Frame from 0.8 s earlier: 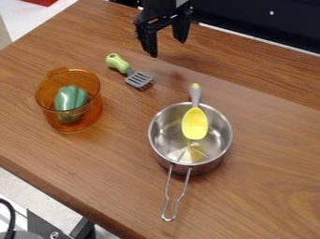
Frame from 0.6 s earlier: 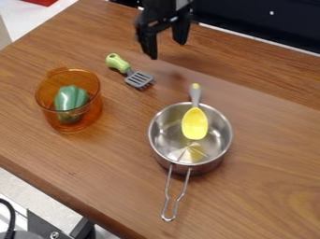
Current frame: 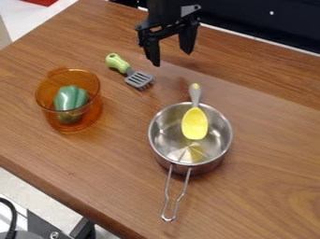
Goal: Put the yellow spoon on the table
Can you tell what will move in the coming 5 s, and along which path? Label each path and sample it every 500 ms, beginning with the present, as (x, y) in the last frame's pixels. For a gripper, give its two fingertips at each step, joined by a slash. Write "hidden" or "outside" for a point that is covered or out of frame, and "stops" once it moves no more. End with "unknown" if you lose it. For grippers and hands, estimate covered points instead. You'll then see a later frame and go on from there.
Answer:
yellow spoon with grey handle: (195, 114) (195, 114) (195, 114) (195, 114) (197, 114) (198, 114) (190, 96) (159, 71) (133, 78) (113, 95) (102, 124)
black robot gripper: (157, 66)/(189, 54) (175, 80)/(213, 72) (178, 91)/(219, 86) (180, 99)/(220, 98) (186, 102)/(216, 103) (190, 104)/(211, 105) (184, 88)/(205, 89) (157, 63)/(178, 63) (135, 66)/(156, 68) (119, 80)/(141, 84) (111, 108)/(132, 113)

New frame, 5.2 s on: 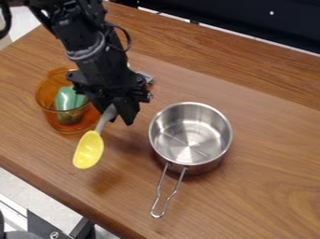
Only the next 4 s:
yellow spoon with grey handle: (98, 136) (99, 151) (106, 148) (111, 146) (115, 144) stops
black robot gripper: (109, 119)/(129, 125) (109, 133)/(130, 139) (114, 130)/(135, 136) (114, 127)/(141, 132) (111, 124)/(148, 127) (110, 117)/(151, 118) (109, 106)/(152, 105) (123, 94)/(167, 91) (145, 76)/(187, 70)

